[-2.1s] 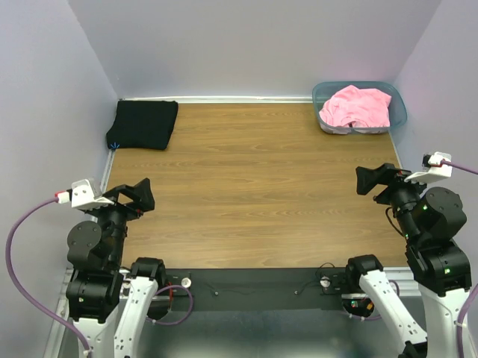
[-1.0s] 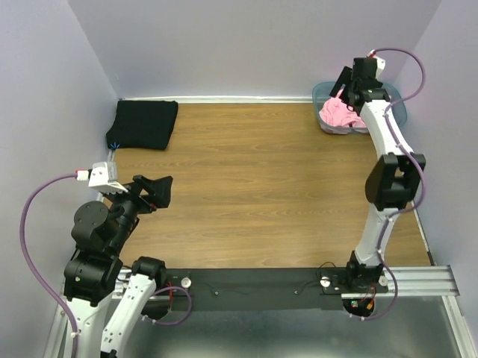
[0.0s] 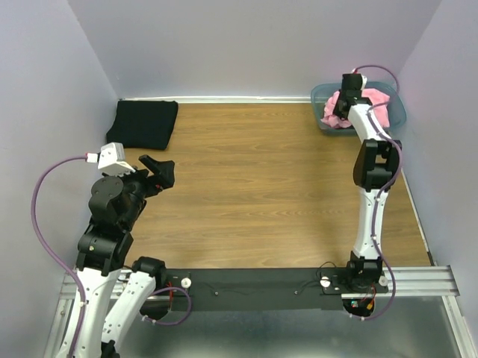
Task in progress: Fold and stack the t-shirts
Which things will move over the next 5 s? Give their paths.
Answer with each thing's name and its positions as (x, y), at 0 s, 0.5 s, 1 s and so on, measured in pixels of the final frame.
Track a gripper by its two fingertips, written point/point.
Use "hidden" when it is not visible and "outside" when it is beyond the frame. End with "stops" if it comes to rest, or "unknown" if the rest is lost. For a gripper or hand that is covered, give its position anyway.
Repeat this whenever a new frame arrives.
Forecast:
pink t-shirt: (356, 109) (310, 113) (249, 136) (246, 177) (261, 197) (264, 201) stops
robot's left gripper: (149, 170)/(173, 160) (146, 170)/(172, 163) (145, 184)/(170, 180) (164, 201)/(186, 195) (193, 194)/(214, 183) (210, 174)/(233, 169) (203, 179)/(223, 173) (214, 186)/(227, 175) (214, 188)/(224, 178) (213, 186)/(221, 179) (213, 190)/(219, 185)
robot's right gripper: (341, 112)/(341, 112) (351, 29)/(351, 29) (273, 77)/(273, 77) (311, 176)/(328, 181) (314, 182)/(339, 187) (307, 190)/(331, 193) (307, 190)/(330, 193) (307, 191)/(330, 194) (307, 192)/(330, 194) stops

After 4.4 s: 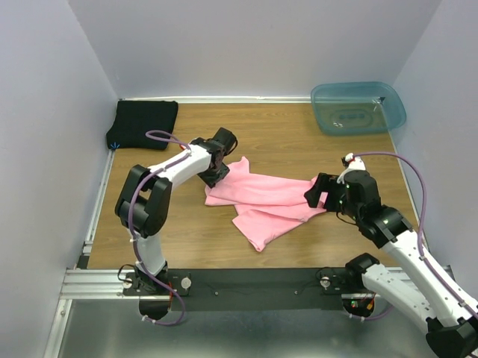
pink t-shirt: (264, 201) (264, 201) (264, 201) (259, 201) (246, 199) (239, 189) (226, 110) (241, 139) (255, 169) (257, 179) (257, 183)
robot's left gripper: (213, 186)/(221, 178) (213, 191)/(219, 184) (214, 188)/(216, 185) (209, 179)/(209, 179) (198, 172)/(198, 172) (182, 164)/(182, 164) (129, 49)/(129, 49) (139, 113)/(139, 113) (176, 200)/(176, 200) (170, 212)/(184, 197) (169, 189)/(183, 175)
robot's right gripper: (305, 193)/(329, 195) (304, 194)/(328, 196) (304, 194)/(328, 196) (306, 194)/(329, 197) (307, 195)/(331, 201) (308, 193)/(309, 193) (330, 68)/(330, 68) (343, 104)/(343, 104) (325, 203)/(325, 204) (319, 207)/(331, 220) (323, 193)/(338, 203)

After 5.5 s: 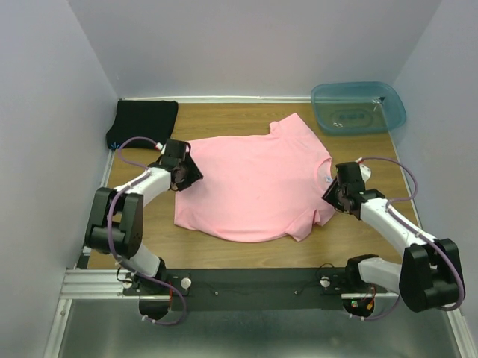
pink t-shirt: (257, 183) (255, 186) (254, 189) (254, 189) (255, 178) (255, 172) stops
robot's left gripper: (190, 184)/(202, 177) (179, 189)/(188, 180) (165, 187)/(183, 173) (171, 177)/(188, 166) (177, 163)/(192, 154) (169, 163)/(188, 149) (177, 205)/(194, 191) (182, 203)/(194, 194) (185, 205)/(187, 203) (178, 226)/(182, 222) (176, 219)/(191, 198)
robot's right gripper: (324, 196)/(333, 202) (331, 202)/(340, 209) (325, 175)/(337, 182) (303, 168)/(312, 172) (302, 160)/(308, 163) (302, 147)/(320, 154) (315, 176)/(336, 183) (313, 188)/(335, 194) (312, 190)/(333, 195) (311, 190)/(332, 195) (313, 195)/(334, 203)

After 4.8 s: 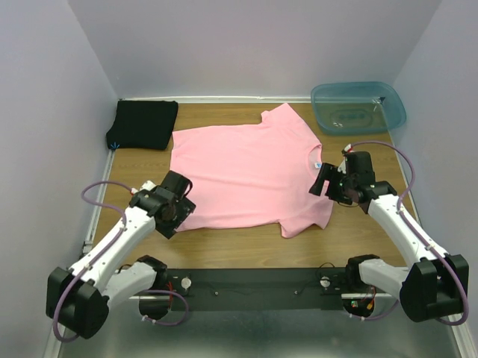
robot's left gripper: (175, 231)/(190, 212) (183, 203)/(200, 186) (184, 215)/(202, 204) (186, 213)/(204, 203) (185, 214)/(203, 204) (184, 214)/(202, 205) (184, 202)/(205, 193) (237, 187)/(260, 198) (296, 220)/(308, 244) (298, 232)/(308, 253) (297, 233)/(302, 242)
robot's right gripper: (310, 190)/(331, 197) (316, 207)/(333, 216) (321, 221)/(332, 229) (321, 222)/(326, 227) (321, 200)/(321, 201) (310, 176)/(322, 183) (316, 194)/(327, 201) (319, 208)/(332, 217) (322, 201)/(339, 211) (320, 204)/(337, 214) (318, 210)/(335, 220)

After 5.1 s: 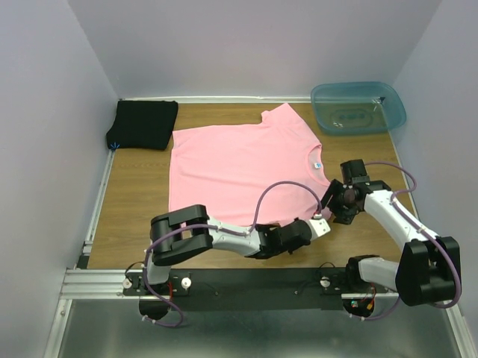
robot's left gripper: (299, 235)/(299, 235) (299, 218)/(299, 218) (303, 204)/(303, 204) (294, 203)/(294, 203) (290, 200)/(290, 200) (286, 194)/(289, 197) (245, 169)/(263, 171) (199, 194)/(220, 188) (179, 207)/(196, 200) (180, 222)/(192, 213) (183, 226)/(194, 215)
robot's right gripper: (318, 210)/(334, 221) (318, 208)/(333, 219) (310, 200)/(324, 211) (307, 205)/(316, 212) (304, 204)/(311, 209) (305, 208)/(305, 208) (317, 221)/(317, 221) (326, 241)/(330, 244) (318, 218)/(336, 227) (313, 208)/(327, 216) (320, 207)/(334, 217)

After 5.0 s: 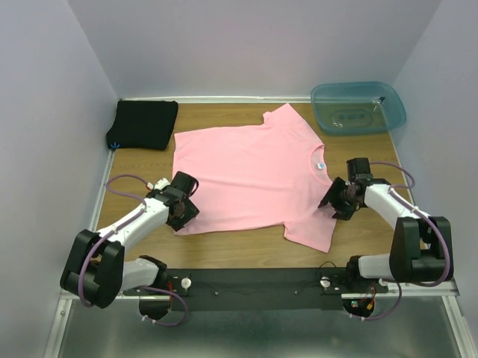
robot's left gripper: (183, 226)/(194, 215) (183, 228)/(193, 216) (185, 211)/(199, 195) (187, 215)/(202, 201) (189, 201)/(204, 189) (184, 196)/(199, 185) (181, 186)/(198, 174) (174, 215)/(192, 198) (176, 229)/(189, 212) (180, 228)/(188, 217) (186, 222)/(186, 222)
robot's right gripper: (320, 207)/(334, 217) (330, 207)/(343, 220) (332, 200)/(347, 213) (338, 202)/(352, 211) (309, 180)/(324, 184) (297, 172)/(312, 174) (294, 163)/(310, 165) (302, 162)/(325, 166) (308, 189)/(332, 193) (310, 189)/(333, 194) (326, 197)/(347, 206)

